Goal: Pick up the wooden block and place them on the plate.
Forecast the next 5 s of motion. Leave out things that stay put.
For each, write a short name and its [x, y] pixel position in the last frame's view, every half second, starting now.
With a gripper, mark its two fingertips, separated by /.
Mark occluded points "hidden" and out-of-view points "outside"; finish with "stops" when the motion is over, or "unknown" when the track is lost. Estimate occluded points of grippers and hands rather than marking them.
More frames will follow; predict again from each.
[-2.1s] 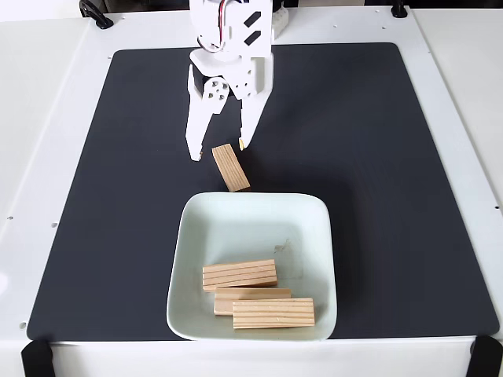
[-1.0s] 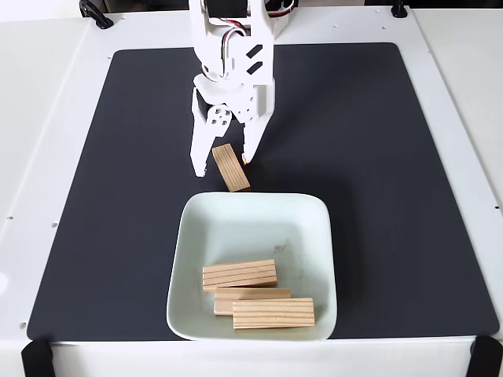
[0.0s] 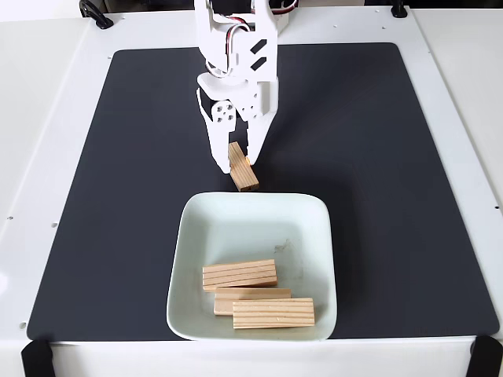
wooden block: [242, 167] [250, 77] [251, 26] [277, 157] [274, 215] [251, 225] [228, 234] [209, 274] stops
gripper: [247, 165]/[236, 168] [261, 71]/[250, 72] outside [273, 161]/[275, 162] [292, 221]/[295, 226] [246, 225]/[245, 230] [234, 225]/[232, 231] [231, 225]/[222, 249] [238, 154]/[238, 154] [257, 53]/[257, 53] [279, 76]/[279, 76]

